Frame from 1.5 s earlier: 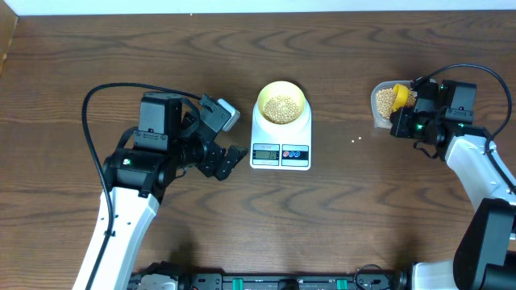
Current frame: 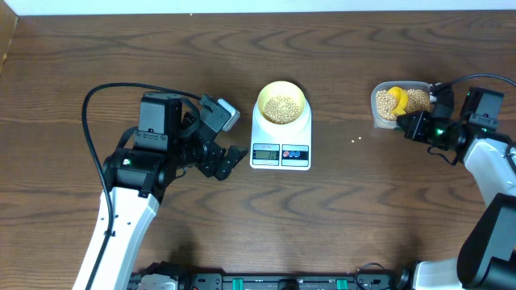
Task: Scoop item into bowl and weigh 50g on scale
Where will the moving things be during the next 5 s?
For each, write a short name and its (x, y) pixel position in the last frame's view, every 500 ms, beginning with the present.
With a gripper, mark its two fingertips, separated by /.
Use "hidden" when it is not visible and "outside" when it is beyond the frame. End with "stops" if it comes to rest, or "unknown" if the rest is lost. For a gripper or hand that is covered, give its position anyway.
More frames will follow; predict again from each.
yellow measuring scoop: (398, 101) (401, 101) (404, 101) (400, 95) (376, 83) (334, 79) (307, 86) (292, 90) stops
robot's right gripper: (399, 119)/(399, 119) (403, 119)/(403, 119) (408, 118)/(408, 118) (407, 115)/(407, 115) (382, 100)/(382, 100) (342, 98)/(342, 98) (315, 106)/(315, 106) (304, 109)/(304, 109) stops

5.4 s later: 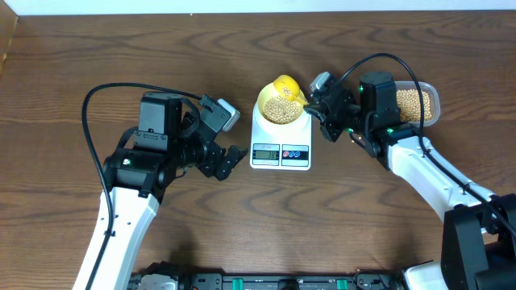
yellow measuring scoop: (289, 89) (289, 89) (289, 89) (293, 87) (322, 83) (388, 88) (410, 101) stops
robot's right gripper: (306, 107)/(306, 107) (307, 107)/(307, 107) (307, 106)/(307, 106) (308, 106)/(308, 106) (332, 99)/(332, 99) (395, 113)/(395, 113) (417, 122)/(417, 122) (409, 128)/(409, 128) (410, 124)/(411, 124) (413, 118)/(415, 118) (415, 115)/(417, 115)

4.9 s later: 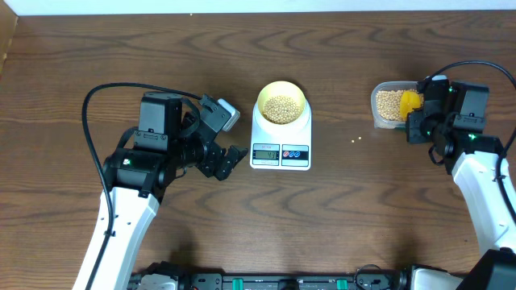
yellow measuring scoop: (410, 105) (415, 103) (419, 102) (415, 102) (410, 102) (402, 101) (399, 101) (403, 104) (410, 106) (418, 101) (418, 96)
robot's right gripper: (413, 115)/(417, 115) (419, 115)/(419, 115) (424, 115)/(424, 115) (415, 120)/(415, 120) (410, 116)/(410, 116) (404, 114)/(404, 114) (405, 114)/(405, 114) (411, 119)/(411, 119) (420, 121)/(420, 121) (429, 117)/(429, 117) (431, 113)/(431, 113)

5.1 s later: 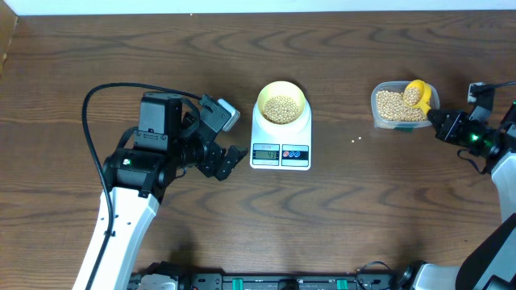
yellow measuring scoop: (418, 96) (404, 93) (384, 89) (359, 85) (338, 86) (320, 88) (311, 87) (305, 88) (299, 90) (294, 92) (293, 92)
robot's right gripper: (430, 113)/(430, 113) (422, 110)/(422, 110) (397, 102)/(397, 102) (374, 100)/(374, 100) (351, 99)/(351, 99) (336, 103)/(336, 103) (328, 102)/(328, 102) (323, 103)/(323, 103) (315, 106)/(315, 106) stops

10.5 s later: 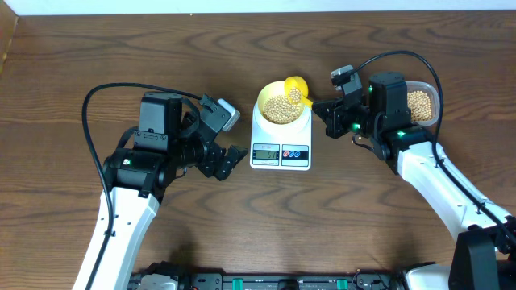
yellow measuring scoop: (298, 91) (315, 88) (335, 85) (366, 83) (391, 87) (402, 92) (402, 93) (401, 88) (401, 80) (401, 72) (341, 71)
robot's right gripper: (315, 107)/(315, 107) (320, 105)/(320, 105) (354, 98)/(354, 98) (383, 98)/(383, 98) (408, 104)/(408, 104) (414, 110)/(414, 110) (417, 111)/(417, 111) (425, 113)/(425, 113) (434, 106)/(434, 106) (422, 92)/(422, 92) (354, 91)/(354, 91)

